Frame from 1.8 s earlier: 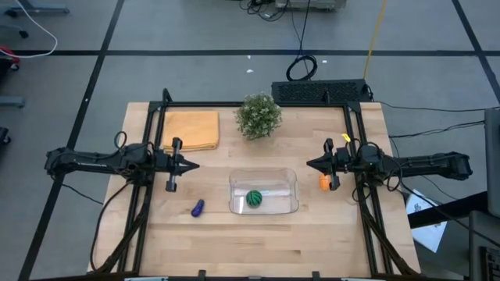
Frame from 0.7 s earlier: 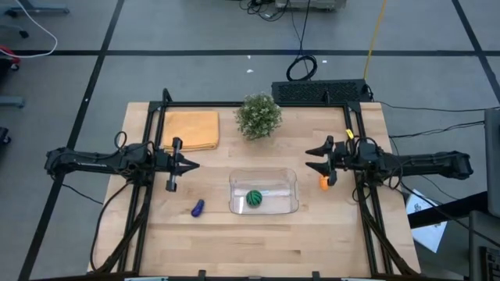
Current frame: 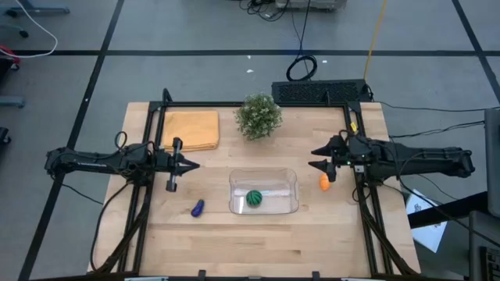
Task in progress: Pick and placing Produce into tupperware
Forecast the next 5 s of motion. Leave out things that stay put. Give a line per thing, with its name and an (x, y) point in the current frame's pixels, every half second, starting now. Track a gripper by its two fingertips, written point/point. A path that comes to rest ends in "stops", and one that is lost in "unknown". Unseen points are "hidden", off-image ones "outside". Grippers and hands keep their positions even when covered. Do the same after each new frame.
robot's left gripper: (200, 166)/(200, 167) (200, 166)/(200, 167) (200, 166)/(200, 167) (200, 166)/(200, 168) (201, 167)/(200, 168) (201, 157)/(201, 158) (199, 152)/(199, 153) stops
robot's right gripper: (309, 162)/(311, 153) (313, 168)/(317, 160) (320, 170)/(326, 163) (322, 178)/(320, 166) (325, 175)/(319, 163) (330, 171)/(321, 162) (333, 178)/(322, 172) (332, 181)/(320, 178) stops

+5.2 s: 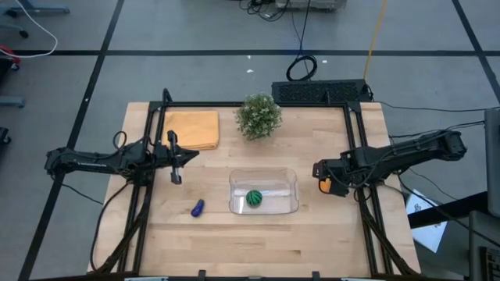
orange toy fruit: (325, 183) (324, 183) (323, 183) (321, 182) (315, 177) (309, 173) (310, 174) (317, 168) (319, 165) (316, 166) (315, 166)
robot's right gripper: (332, 184)/(321, 180) (330, 183)/(319, 179) (326, 182)/(316, 178) (324, 181)/(316, 178) (316, 178)/(308, 173) (311, 175)/(304, 168) (312, 180)/(306, 170) (317, 172)/(314, 161) (321, 169)/(318, 158) (315, 170)/(313, 160) (314, 172)/(312, 162)

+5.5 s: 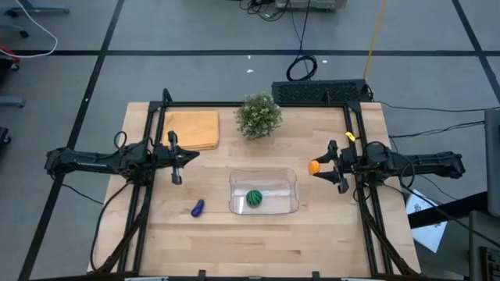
orange toy fruit: (314, 167) (309, 167) (304, 166) (297, 165) (291, 164) (285, 162) (282, 162) (280, 162) (277, 165) (274, 174) (269, 181)
robot's right gripper: (314, 172)/(312, 162) (313, 172)/(310, 162) (303, 172)/(302, 162) (298, 168)/(297, 158) (290, 168)/(289, 158) (283, 168)/(283, 158) (280, 171)/(280, 161) (279, 173)/(279, 163) (280, 169)/(280, 160) (273, 182)/(272, 172) (272, 186)/(272, 176)

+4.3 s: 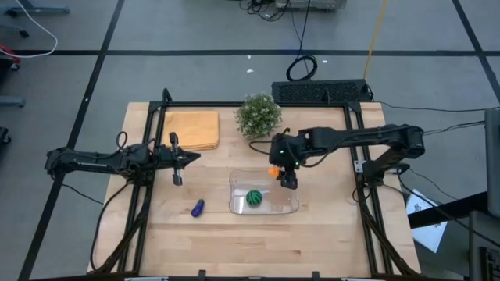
orange toy fruit: (276, 170) (271, 179) (269, 182) (268, 187) (268, 189) stops
robot's right gripper: (277, 178)/(277, 168) (273, 186)/(272, 176) (272, 187)/(271, 177) (270, 191)/(269, 181) (271, 192)/(271, 182) (271, 193)/(271, 183) stops

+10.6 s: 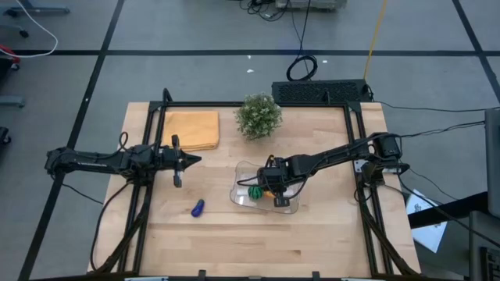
robot's right gripper: (271, 186)/(271, 186) (271, 183)/(271, 183) (271, 173)/(271, 173) (282, 164)/(282, 164) (300, 159)/(300, 159) (307, 164)/(307, 164) (311, 165)/(311, 165) (311, 168)/(311, 168) (309, 172)/(309, 172) stops

